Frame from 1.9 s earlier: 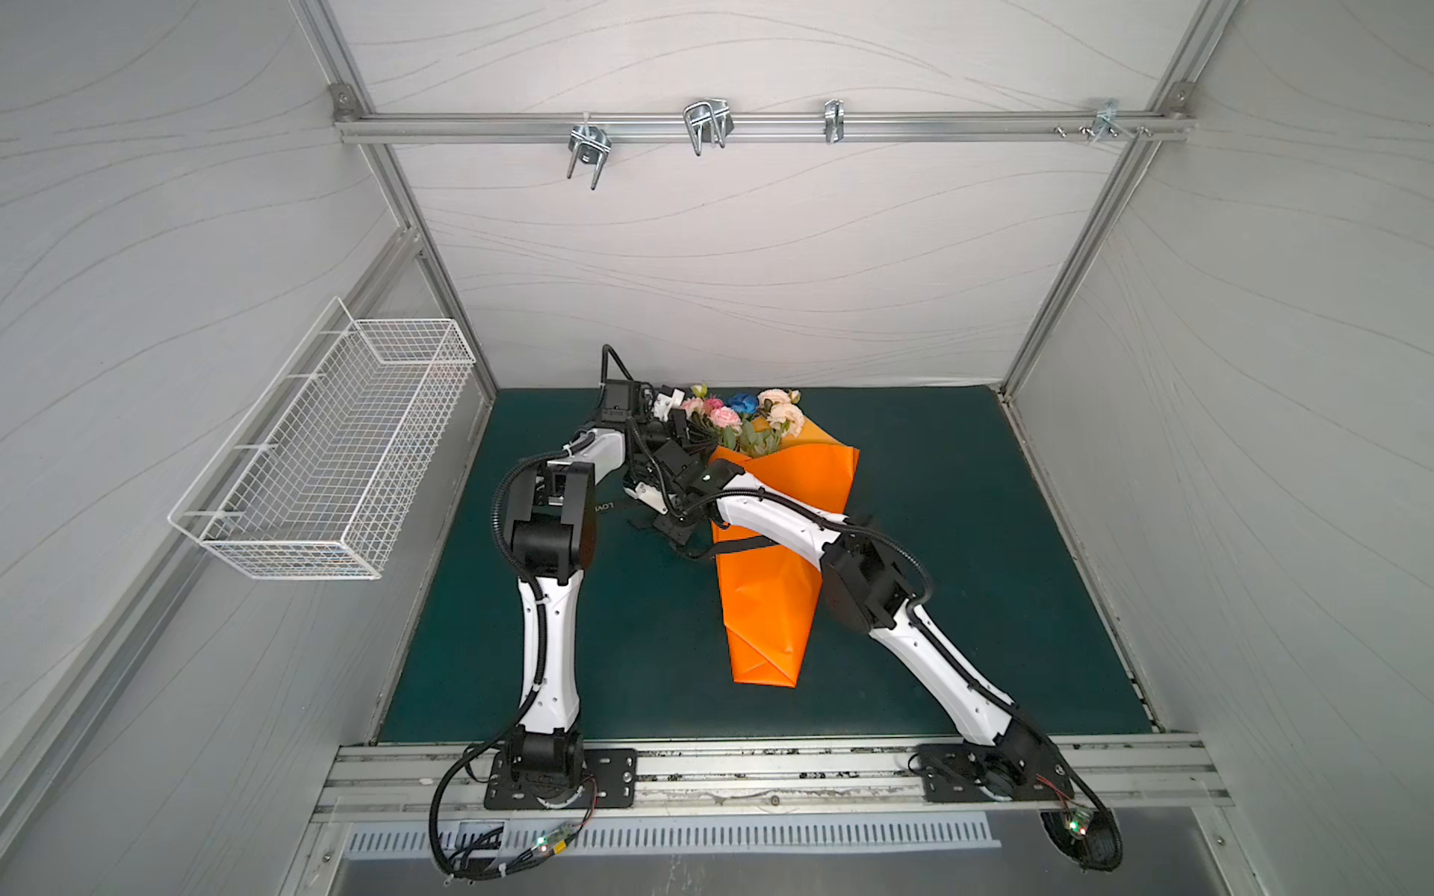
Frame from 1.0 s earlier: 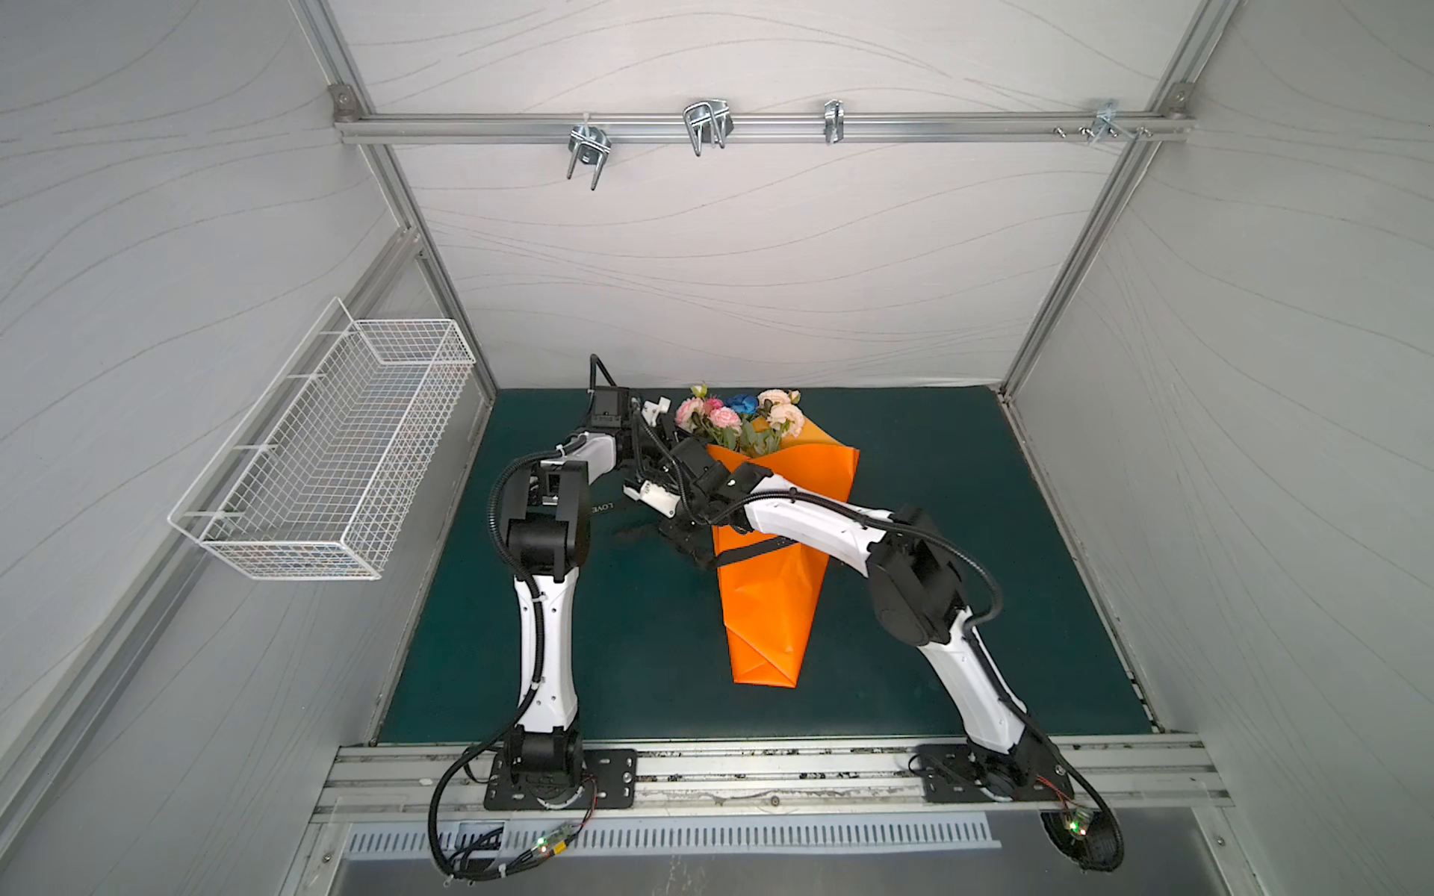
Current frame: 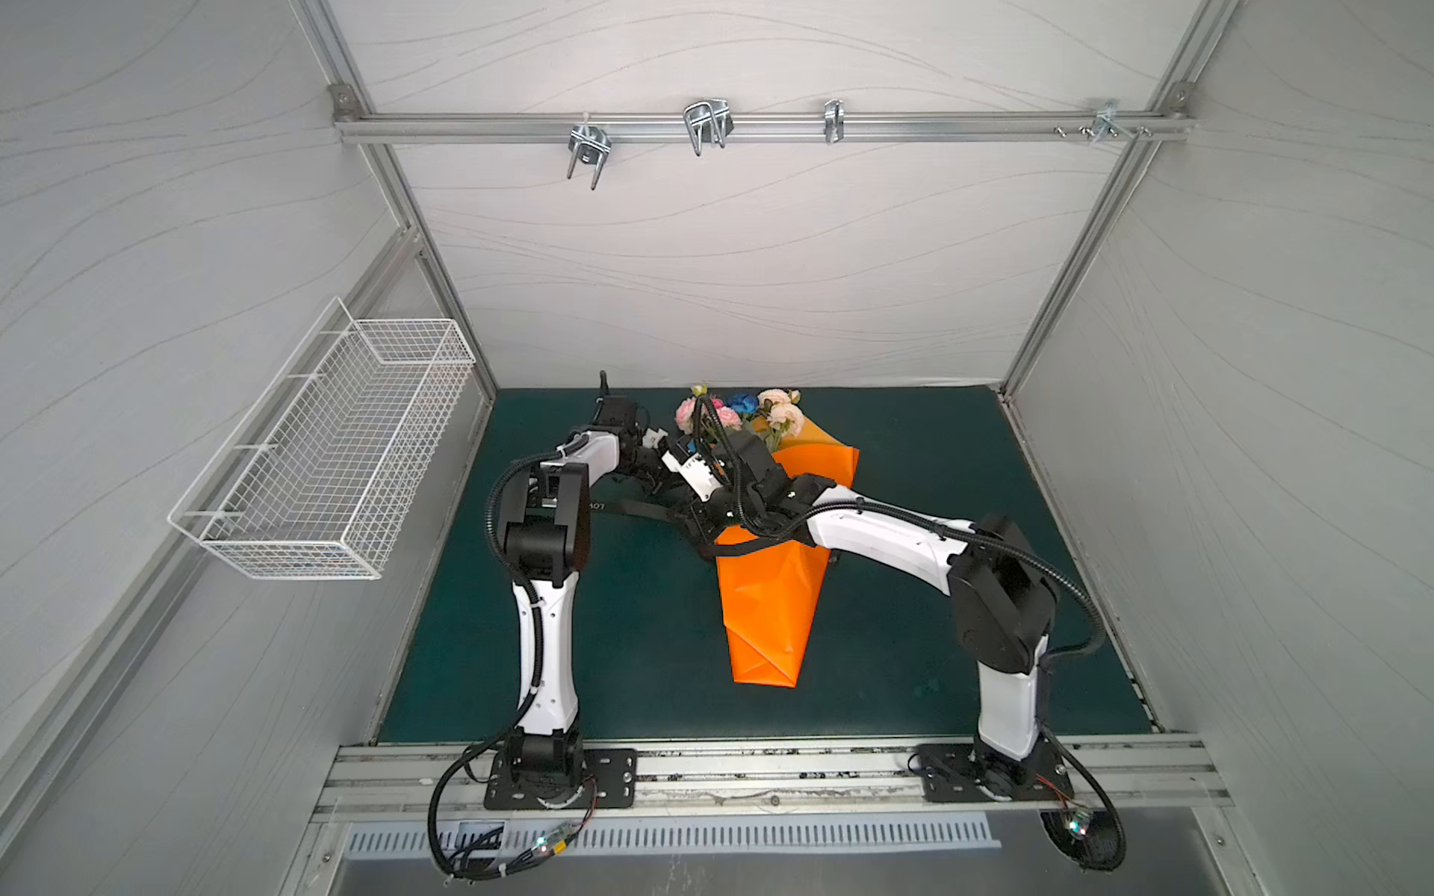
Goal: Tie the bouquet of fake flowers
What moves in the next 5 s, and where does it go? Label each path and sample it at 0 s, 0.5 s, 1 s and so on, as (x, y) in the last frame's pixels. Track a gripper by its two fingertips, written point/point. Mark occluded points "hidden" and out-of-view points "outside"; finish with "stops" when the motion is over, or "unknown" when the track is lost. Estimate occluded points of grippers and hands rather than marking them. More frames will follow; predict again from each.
black ribbon: (715, 544) (713, 544) (697, 544) (707, 553) (714, 559) (719, 561) (723, 563) stops
robot's left gripper: (696, 476)/(697, 476) (665, 479)/(665, 479) (634, 467)/(635, 467) (634, 461)/(634, 461) (635, 565)/(657, 547) (718, 487)/(742, 490) (736, 533)/(755, 547) (726, 551)/(743, 565) (736, 564)/(736, 564) (746, 544)/(746, 545) (754, 540)/(761, 543)
robot's right gripper: (665, 518)/(665, 518) (674, 541)/(674, 540) (725, 565)/(726, 564) (749, 583)/(749, 583) (777, 600)/(777, 600) (813, 612)/(813, 612) (812, 627)/(813, 627) (801, 620)/(802, 620) (790, 608)/(790, 608) (770, 581)/(771, 581) (765, 546)/(765, 546)

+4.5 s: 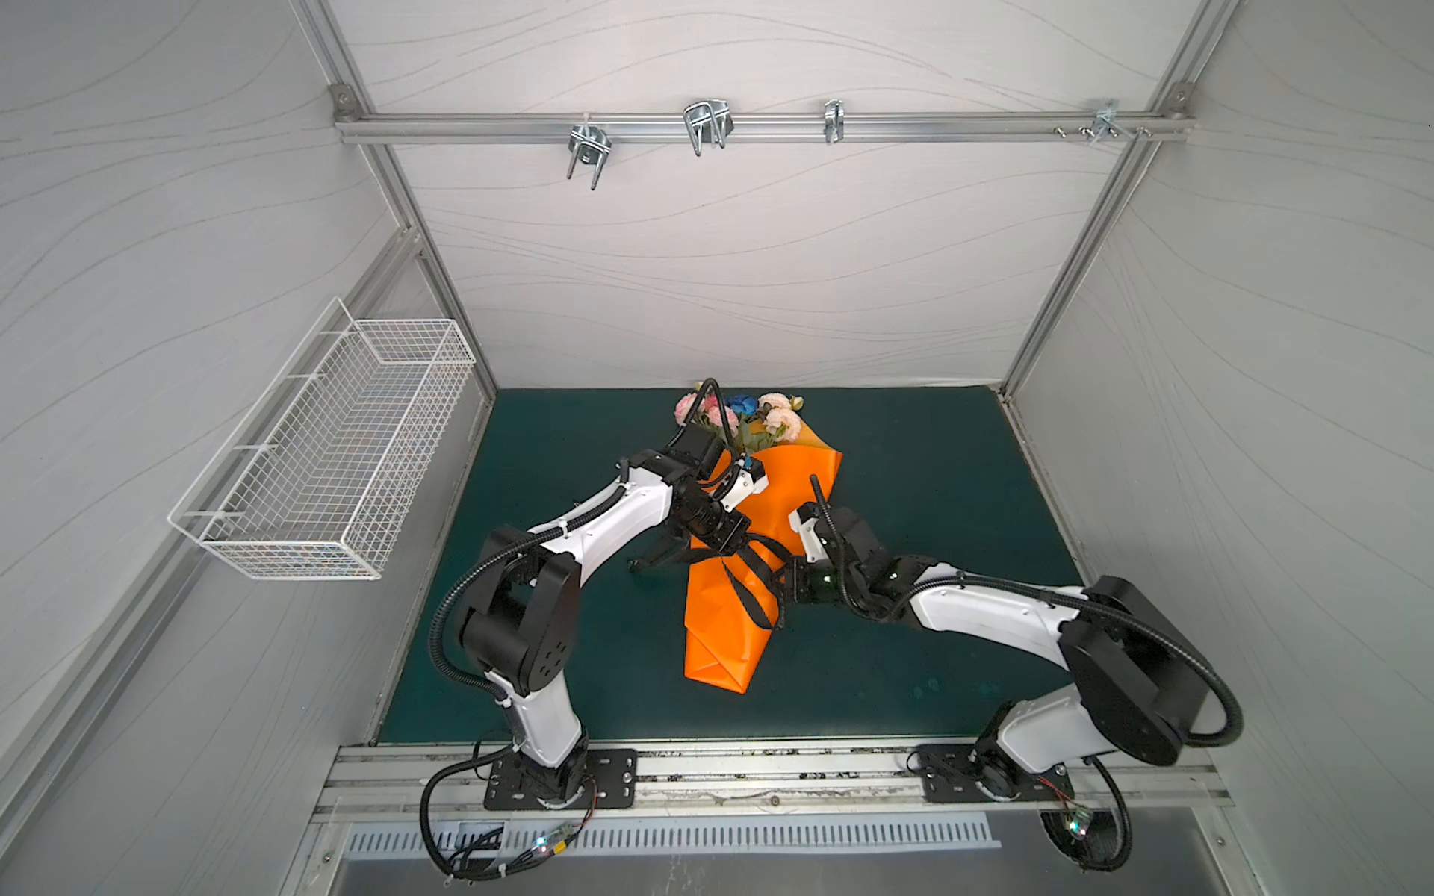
black ribbon: (737, 564) (731, 559) (725, 554) (719, 549) (721, 544) (724, 540) (724, 540) (728, 520) stops
robot's left gripper: (746, 544)/(746, 545) (754, 540)/(761, 543) (721, 527)/(744, 525) (734, 497)/(757, 492) (737, 505)/(757, 500) (749, 512)/(756, 510) (755, 507)/(755, 507) (761, 468)/(761, 468) (761, 474)/(764, 474) (764, 476)/(764, 476) (780, 471)/(781, 471)
robot's right gripper: (770, 581)/(771, 581) (765, 546)/(765, 546) (759, 536)/(760, 536) (757, 533)/(758, 533) (754, 524)/(755, 524) (759, 526)/(759, 526) (754, 523)/(762, 523) (777, 518)/(790, 518) (779, 481)/(787, 481) (763, 496)/(776, 496) (759, 492)/(768, 492)

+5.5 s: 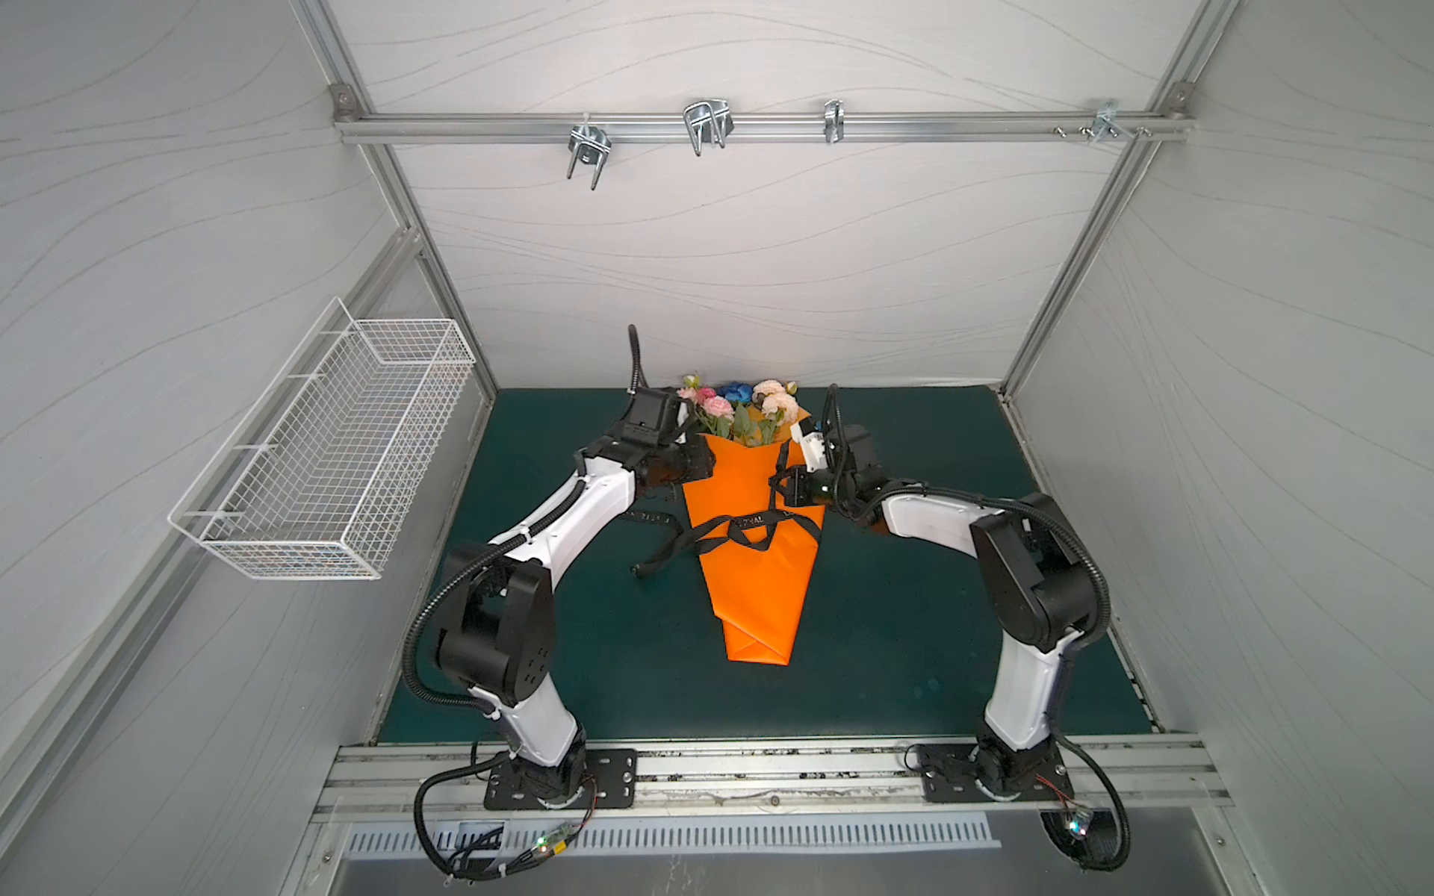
bouquet in orange wrap: (755, 513) (755, 513) (755, 513) (757, 513) (759, 513) (758, 513) (762, 513) (767, 513) (773, 512) (783, 518) (787, 530)
black ribbon: (730, 526) (735, 524) (737, 524) (742, 529) (756, 517) (757, 511) (760, 525) (766, 532) (774, 538) (786, 552) (784, 567)
robot's left gripper: (690, 464)/(712, 459) (662, 519)/(687, 511) (672, 516)/(672, 516) (631, 500)/(632, 499) (591, 495)/(591, 495) (552, 496)/(553, 496) (552, 529)/(552, 529) (539, 539)/(540, 539) (523, 553)/(523, 553) (516, 570)/(516, 570) (493, 587)/(493, 587)
robot's right gripper: (770, 481)/(770, 481) (771, 465)/(771, 465) (779, 452)/(779, 452) (859, 441)/(859, 441) (911, 454)/(912, 454) (921, 470)/(921, 470) (925, 503)/(925, 504) (971, 522)/(971, 522) (988, 527)/(989, 528) (1028, 546)/(1029, 546) (1025, 565)/(1025, 566)

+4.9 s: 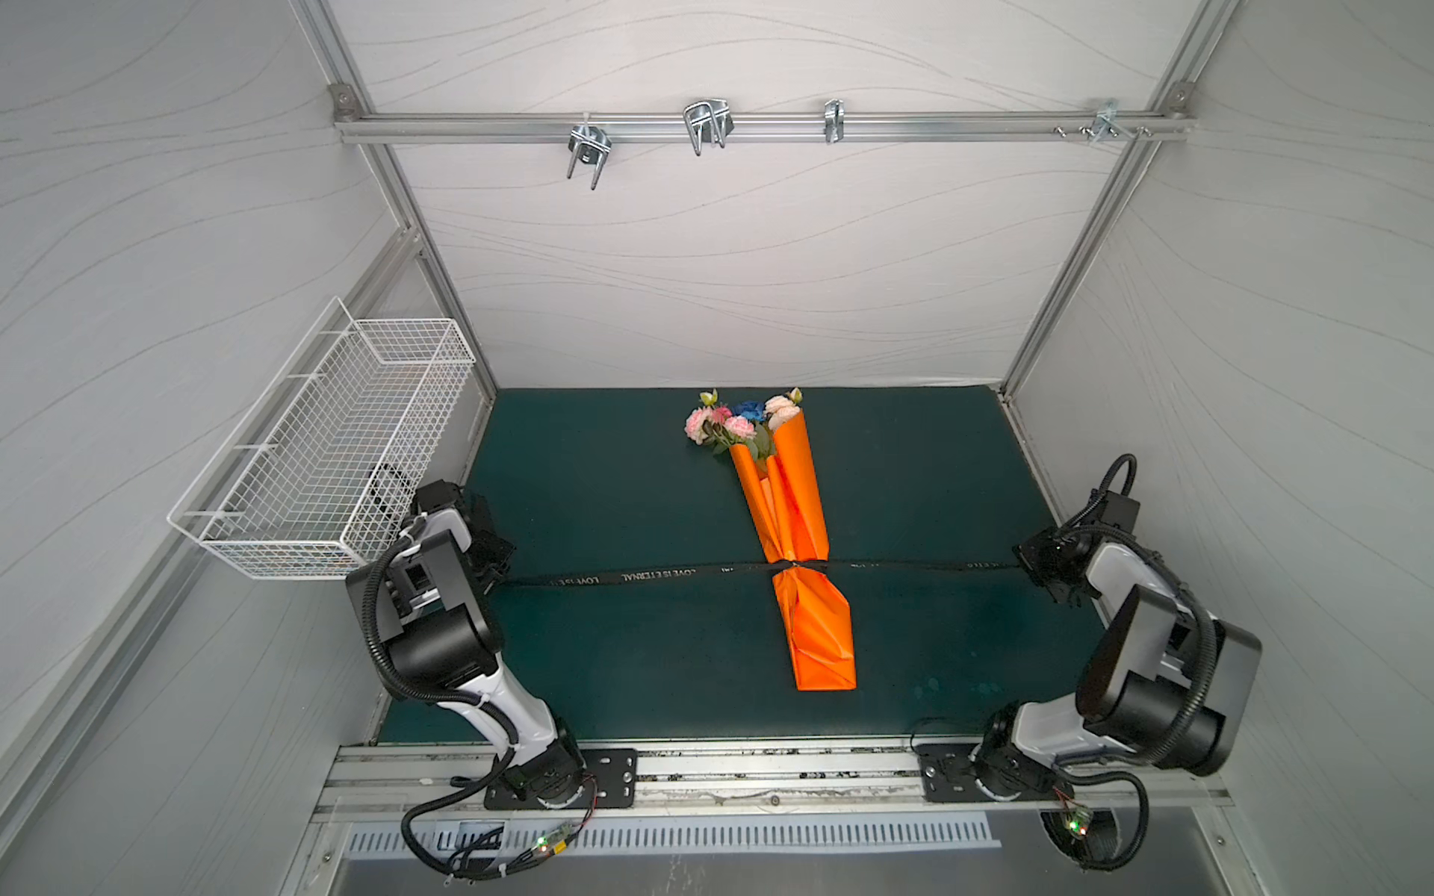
robot's left gripper: (495, 583)/(495, 583) (495, 582)/(496, 581) (552, 542)/(553, 541) (577, 544)/(579, 542) (587, 550)/(617, 520) (712, 573)/(749, 573) (755, 566)/(780, 584) (746, 577)/(767, 595) (763, 580)/(765, 581) (764, 574)/(764, 574) (747, 554)/(748, 554)
robot's right gripper: (1025, 564)/(1025, 565) (1025, 563)/(1026, 564) (984, 503)/(1005, 524) (943, 516)/(978, 545) (861, 553)/(898, 579) (873, 553)/(873, 554) (875, 519)/(876, 520) (886, 520)/(887, 521) (887, 513)/(888, 513) (911, 516)/(912, 516) (928, 537)/(929, 537)

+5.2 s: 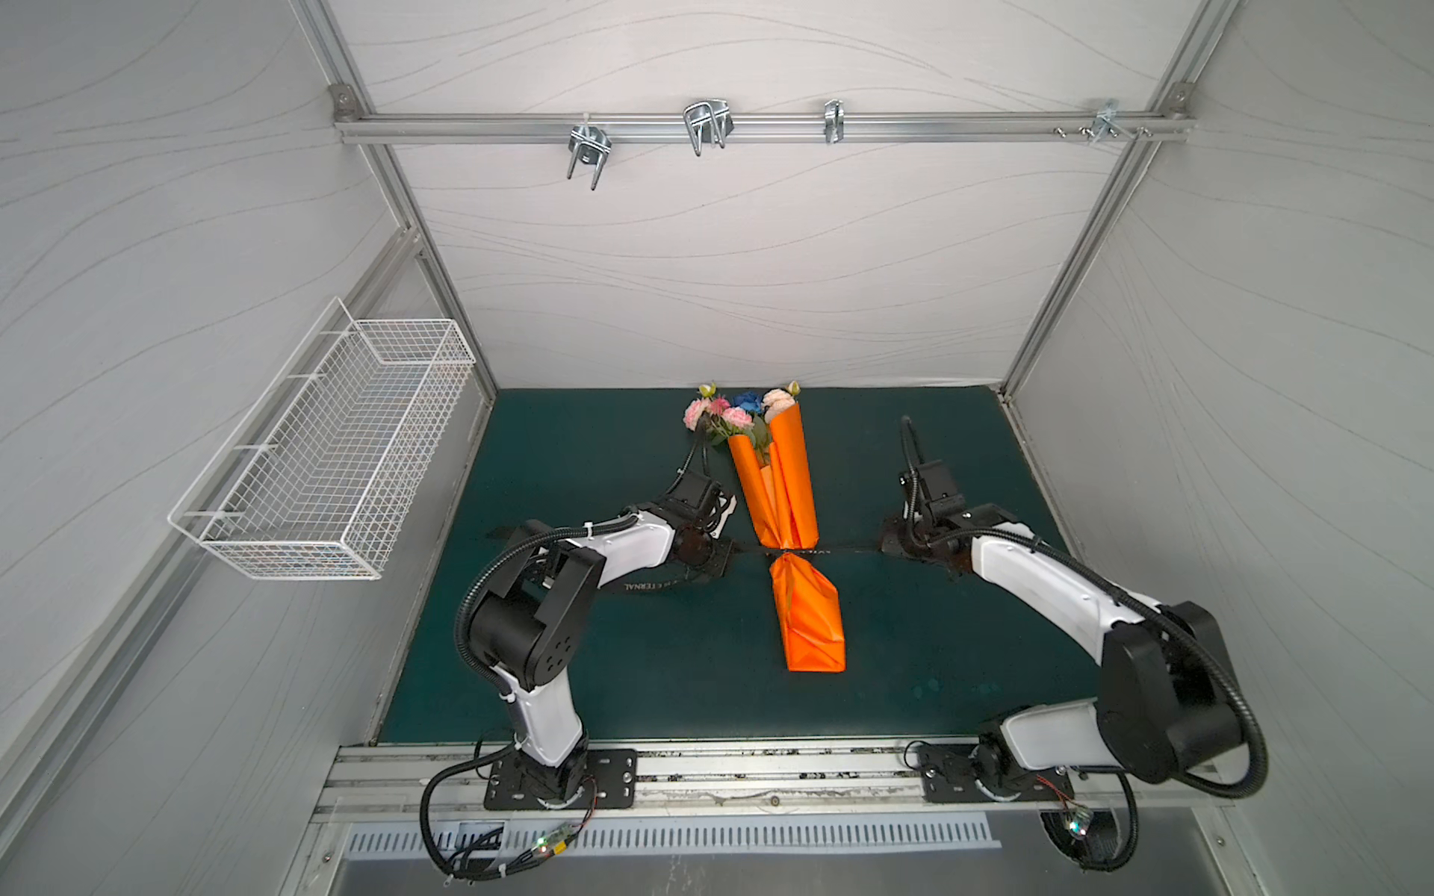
robot's left gripper: (720, 559)/(721, 559) (702, 559)/(711, 562) (671, 563)/(699, 581) (679, 575)/(680, 575) (697, 523)/(697, 523) (729, 494)/(729, 494) (767, 493)/(767, 493) (787, 507)/(787, 508) (793, 512)/(793, 512) stops
robot's right gripper: (896, 540)/(896, 540) (874, 535)/(884, 538) (880, 512)/(897, 517) (872, 506)/(894, 510) (788, 524)/(812, 512) (755, 507)/(778, 488) (933, 493)/(970, 507) (886, 505)/(924, 523) (885, 514)/(915, 528) (879, 520)/(912, 533) (866, 541)/(882, 548)

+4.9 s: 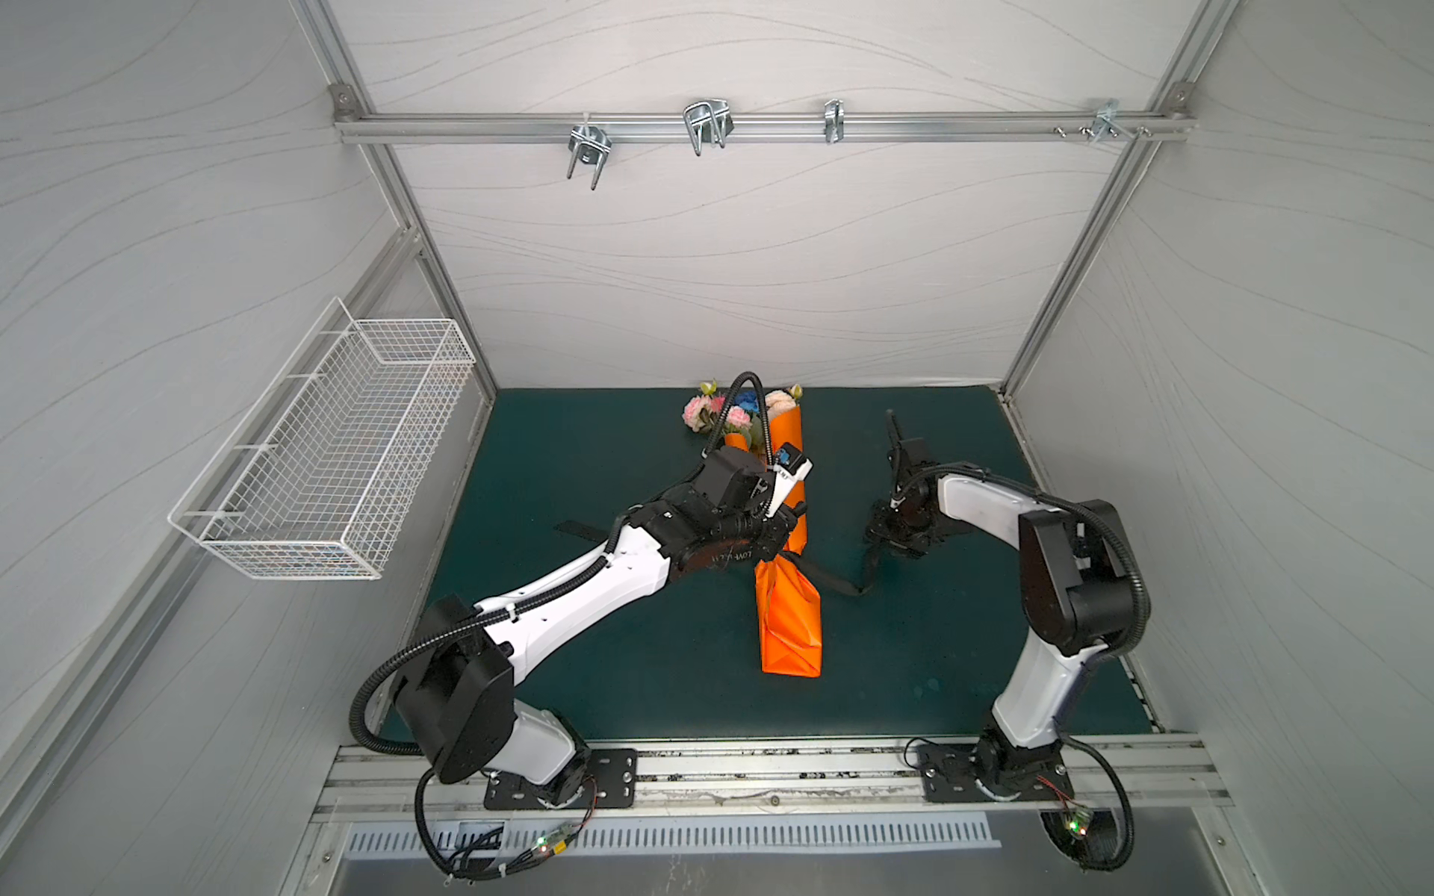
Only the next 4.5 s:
black ribbon: (784, 553) (780, 551) (759, 536) (751, 540) (751, 551) (751, 562) (756, 558) stops
robot's left gripper: (795, 515)/(796, 515) (796, 517)/(796, 517) (802, 522)/(802, 522) (800, 536)/(801, 537) (802, 542)/(802, 543) (797, 540)/(798, 541) (773, 493)/(774, 493) (774, 497)/(775, 497) (772, 496)/(773, 496) (764, 505)/(764, 505)
robot's right gripper: (865, 541)/(890, 552) (868, 517)/(868, 517) (768, 435)/(769, 435) (709, 489)/(709, 489) (714, 550)/(721, 551) (838, 495)/(859, 498) (749, 609)/(772, 586) (694, 624)/(714, 595) (703, 599)/(704, 598) (771, 567)/(772, 567)

